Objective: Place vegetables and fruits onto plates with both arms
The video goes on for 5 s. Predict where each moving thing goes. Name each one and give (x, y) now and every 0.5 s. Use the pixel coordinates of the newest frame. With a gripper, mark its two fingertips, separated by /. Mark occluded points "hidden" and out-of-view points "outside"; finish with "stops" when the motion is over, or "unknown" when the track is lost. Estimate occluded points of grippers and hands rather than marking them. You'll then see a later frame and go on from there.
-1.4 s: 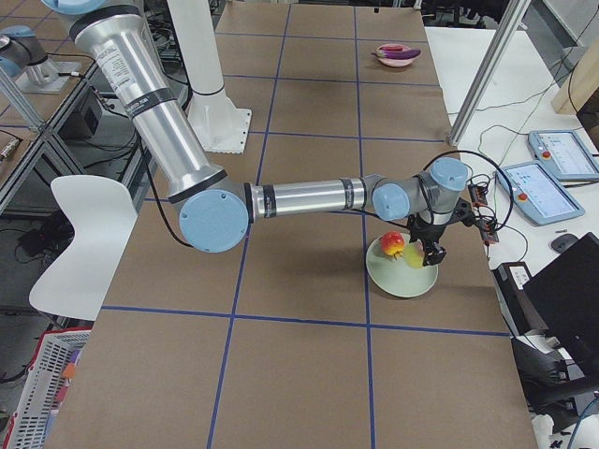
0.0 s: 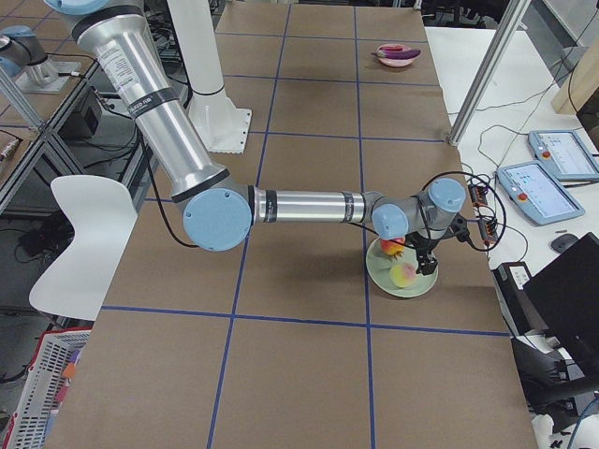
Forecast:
robot's left gripper: outside/(359, 4) outside outside outside outside stops
robot's right gripper: (406, 246)/(418, 271) (396, 225)/(404, 252) (357, 230)/(361, 260) (340, 248)/(340, 279) (332, 256)/(331, 287) (332, 255)/(330, 287) (332, 256)/(330, 288) (328, 263)/(326, 295) (321, 273)/(321, 306) stops

